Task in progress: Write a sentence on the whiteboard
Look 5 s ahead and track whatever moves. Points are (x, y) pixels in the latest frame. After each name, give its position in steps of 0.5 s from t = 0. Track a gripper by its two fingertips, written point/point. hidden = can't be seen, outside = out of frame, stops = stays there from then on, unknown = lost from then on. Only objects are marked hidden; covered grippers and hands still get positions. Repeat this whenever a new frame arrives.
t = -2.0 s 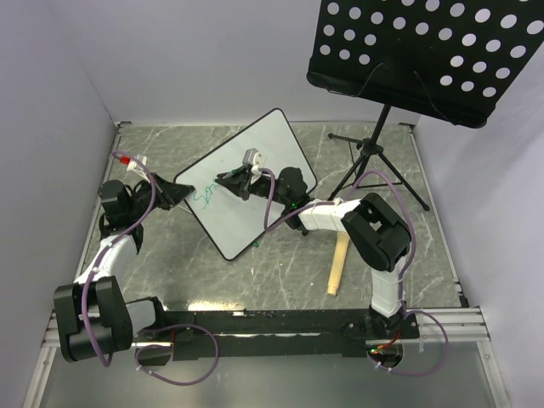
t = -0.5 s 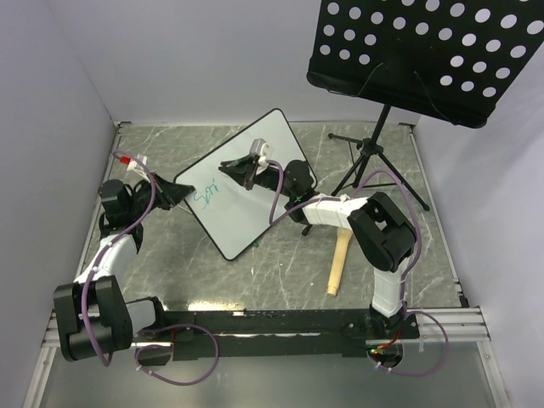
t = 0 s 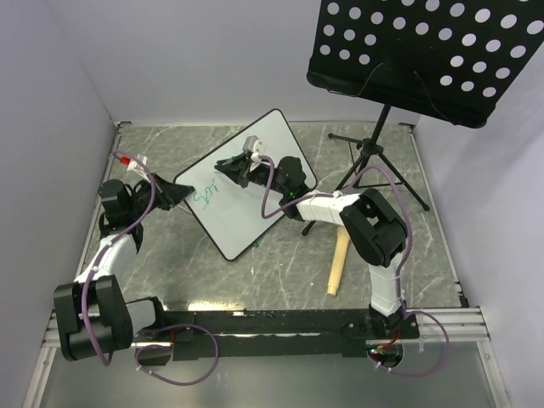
green marker: (227, 163) (229, 167) (234, 176) (236, 177) (237, 174) (236, 171) (235, 172) (237, 171) (237, 170) (238, 167) (237, 165)
robot's right gripper: (215, 165)/(216, 163) (217, 169)/(218, 167) (221, 178)/(222, 176) (223, 180)/(224, 178) (225, 175)/(226, 173) (224, 171)/(225, 169) (223, 174)/(224, 172) (225, 173)/(226, 171) (226, 172)/(227, 170) (228, 169)/(229, 167) (226, 163)/(228, 161)

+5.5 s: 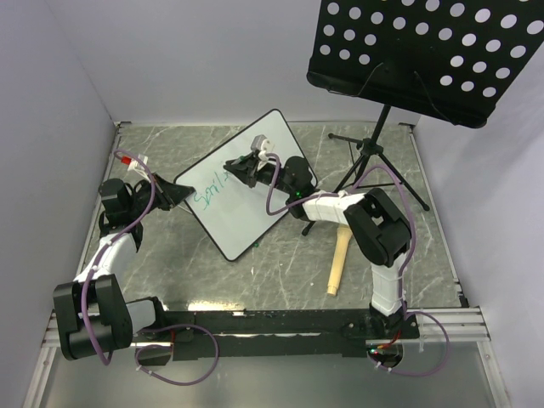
green marker: (236, 163) (235, 171) (237, 175) (242, 173) (245, 170) (248, 169) (249, 165) (250, 160) (255, 165) (249, 174) (244, 173)
robot's right gripper: (223, 166)/(224, 164) (223, 173)/(223, 171) (225, 177)/(226, 175) (231, 174)/(232, 172) (234, 175)/(235, 173) (236, 171)/(237, 169) (236, 167)/(237, 165) (238, 165)/(239, 163) (243, 167)/(245, 165) (233, 179)/(234, 177) (232, 176)/(233, 174)

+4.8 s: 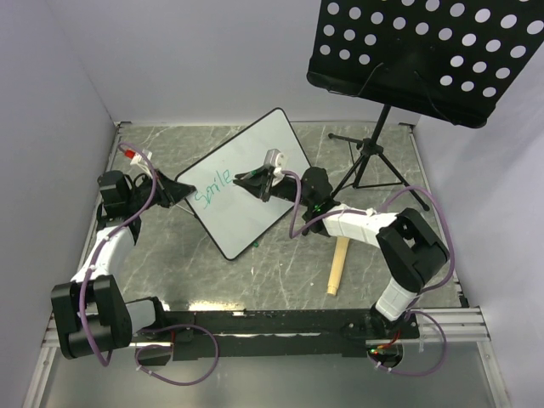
green marker: (246, 177) (242, 170) (239, 172) (240, 167) (251, 159) (253, 155) (252, 153) (251, 150) (249, 151) (247, 153) (248, 156)
robot's right gripper: (234, 179)/(235, 177) (230, 172)/(231, 170) (226, 174)/(227, 172) (228, 170)/(229, 168) (242, 160)/(243, 158) (243, 158)/(244, 156) (242, 151)/(243, 149) (241, 153)/(242, 151) (239, 153)/(240, 151) (235, 157)/(236, 155) (237, 161)/(238, 159)

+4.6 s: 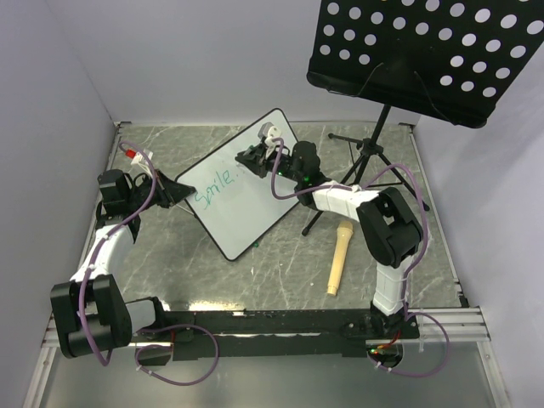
green marker: (247, 154) (248, 157) (252, 156) (254, 160) (253, 161) (252, 157) (252, 150) (252, 144) stops
robot's right gripper: (236, 157)/(237, 155) (238, 160)/(239, 158) (242, 159)/(243, 157) (244, 162)/(245, 161) (242, 165)/(243, 163) (243, 165)/(244, 163) (244, 146)/(245, 144) stops

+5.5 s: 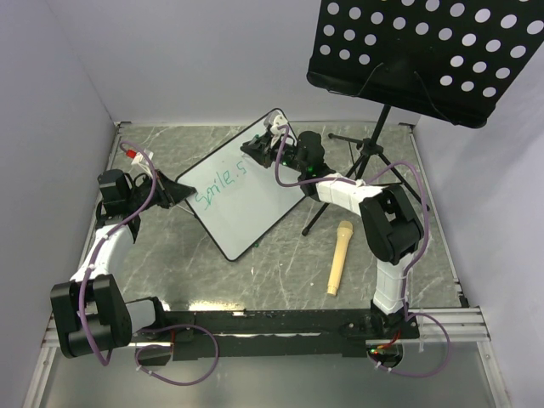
green marker: (252, 144) (252, 145) (254, 153) (256, 159) (255, 153) stops
robot's right gripper: (241, 147)/(242, 145) (241, 149)/(242, 148) (243, 156)/(244, 155) (245, 163)/(246, 161) (244, 157)/(245, 155) (242, 153)/(243, 152) (242, 154)/(243, 152) (242, 154)/(243, 152) (242, 154)/(243, 153) (245, 151)/(246, 149) (245, 151)/(246, 150)

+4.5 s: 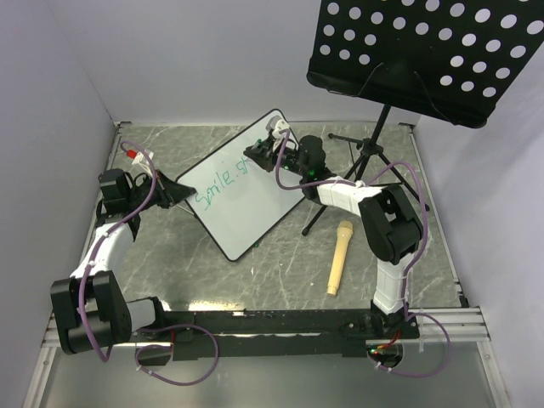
green marker: (255, 148) (256, 150) (257, 152) (258, 153) (259, 154) (260, 152) (261, 145) (262, 138) (261, 139) (259, 140) (257, 137)
robot's right gripper: (245, 151)/(246, 149) (245, 151)/(246, 150) (247, 154)/(248, 153) (248, 159)/(249, 157) (249, 159)/(250, 157) (249, 149)/(250, 147) (260, 138)/(261, 137) (254, 140)/(255, 138) (251, 140)/(252, 138) (249, 147)/(250, 145) (246, 142)/(247, 140)

